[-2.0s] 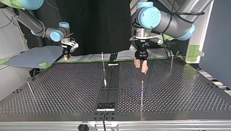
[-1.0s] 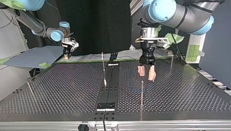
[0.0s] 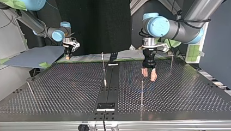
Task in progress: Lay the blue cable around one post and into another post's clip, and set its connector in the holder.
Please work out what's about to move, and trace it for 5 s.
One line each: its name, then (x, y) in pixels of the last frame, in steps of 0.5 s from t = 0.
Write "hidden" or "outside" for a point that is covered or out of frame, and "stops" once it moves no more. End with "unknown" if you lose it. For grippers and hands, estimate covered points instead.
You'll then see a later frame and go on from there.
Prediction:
blue cable: (129, 73) (129, 73) (129, 73) (129, 73) (129, 73) (129, 73) (129, 72) (129, 71) (128, 70) (126, 69) (124, 69)
robot's left gripper: (149, 73) (142, 73) (150, 73) (151, 78) (156, 82) (158, 85) stops
robot's right gripper: (69, 57) (69, 57) (69, 57) (69, 57) (69, 57) (66, 57) (60, 61) (57, 62) (52, 62) (43, 65) (35, 66)

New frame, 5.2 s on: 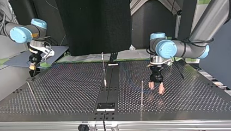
blue cable: (123, 68) (122, 68) (121, 68) (121, 67) (120, 67) (120, 67) stops
robot's right gripper: (35, 66) (32, 67) (32, 72) (33, 74) (33, 75) (29, 74) (30, 73) (32, 75) (27, 73) (22, 74) (26, 74)

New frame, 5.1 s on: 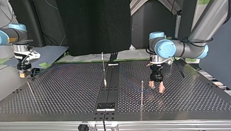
robot's right gripper: (25, 74) (27, 75) (28, 74) (28, 75) (30, 75) (31, 76) (30, 77) stops

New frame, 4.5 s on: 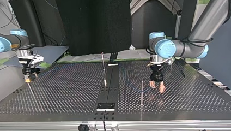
robot's left gripper: (157, 85) (157, 85) (156, 85) (157, 84) (155, 80) (153, 78) (154, 74) (154, 77) (155, 77) (151, 75) (150, 75)

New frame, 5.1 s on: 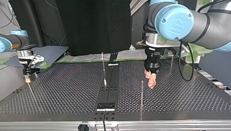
robot's left gripper: (150, 76) (149, 76) (150, 76) (150, 76) (150, 76) (151, 76) (150, 76) (145, 69) (140, 63) (136, 54) (134, 43)

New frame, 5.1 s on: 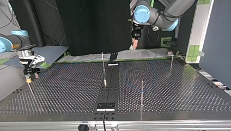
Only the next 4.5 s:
robot's left gripper: (135, 42) (137, 35) (140, 35) (139, 41) (140, 43) (140, 44) stops
robot's right gripper: (32, 78) (32, 78) (33, 78) (33, 78) (33, 78) (33, 78) (34, 78) (34, 78) (36, 79) (38, 78)

